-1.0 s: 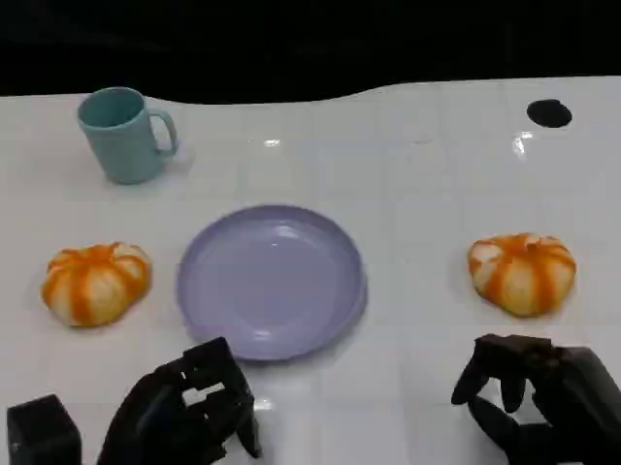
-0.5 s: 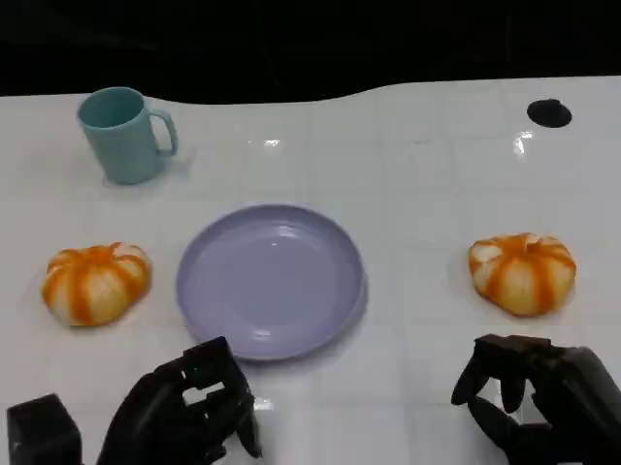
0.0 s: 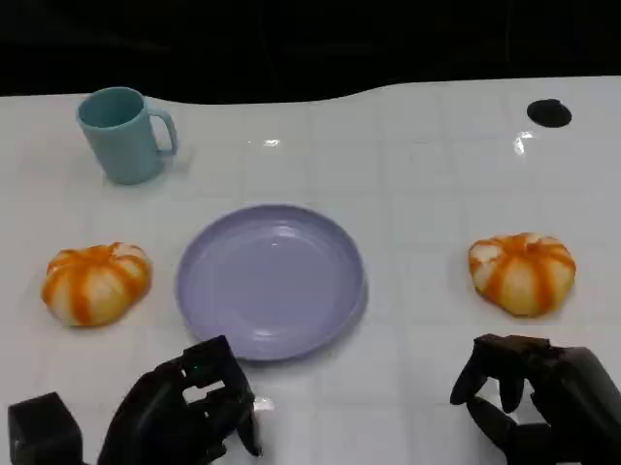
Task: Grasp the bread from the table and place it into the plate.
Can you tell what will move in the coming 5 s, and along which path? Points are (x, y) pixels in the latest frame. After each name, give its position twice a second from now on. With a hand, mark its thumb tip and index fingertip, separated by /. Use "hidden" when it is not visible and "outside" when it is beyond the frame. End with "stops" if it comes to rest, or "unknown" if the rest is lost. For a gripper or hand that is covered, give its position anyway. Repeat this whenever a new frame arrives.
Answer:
orange-striped bread roll: (522, 274) (522, 274) (522, 274) (522, 274) (522, 274) (522, 273) (521, 272) (522, 270) (524, 266) (526, 263) (489, 245)
right robot hand: (469, 400)/(451, 402) (462, 396)/(438, 381) (477, 367)/(447, 315) (497, 351)/(465, 267) (507, 337)/(473, 234) (508, 327)/(474, 226) (507, 324)/(476, 232) (505, 319)/(479, 239) (501, 308)/(479, 246) (497, 297)/(480, 254) (464, 282)/(447, 239)

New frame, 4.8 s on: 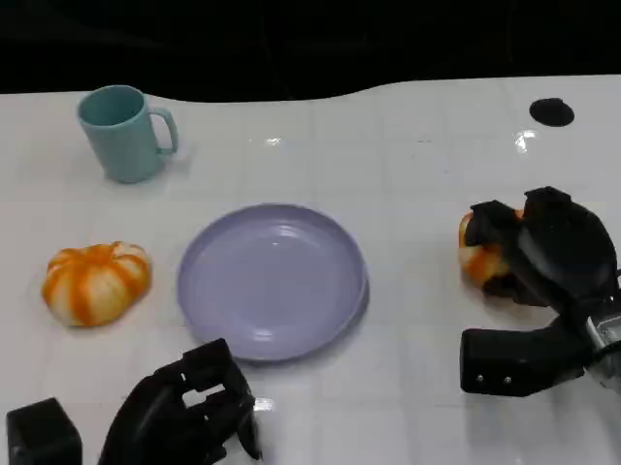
orange-striped bread roll: (510, 251) (456, 235) (394, 225) (345, 239) (311, 258) (290, 269) (284, 275) (277, 282) stops
left robot hand: (259, 459)/(242, 418) (257, 460)/(240, 420) (256, 463)/(239, 423) (255, 463)/(240, 430) (257, 463)/(244, 435) (259, 463)/(246, 435) (260, 463)/(246, 432) stops
right robot hand: (483, 287)/(467, 242) (434, 276)/(418, 233) (378, 269)/(360, 228) (335, 284)/(314, 245) (307, 301)/(280, 260) (300, 308)/(267, 261) (320, 309)/(283, 256) (340, 311)/(299, 251) (385, 327)/(356, 295) (436, 353)/(417, 350) (472, 391)/(452, 392)

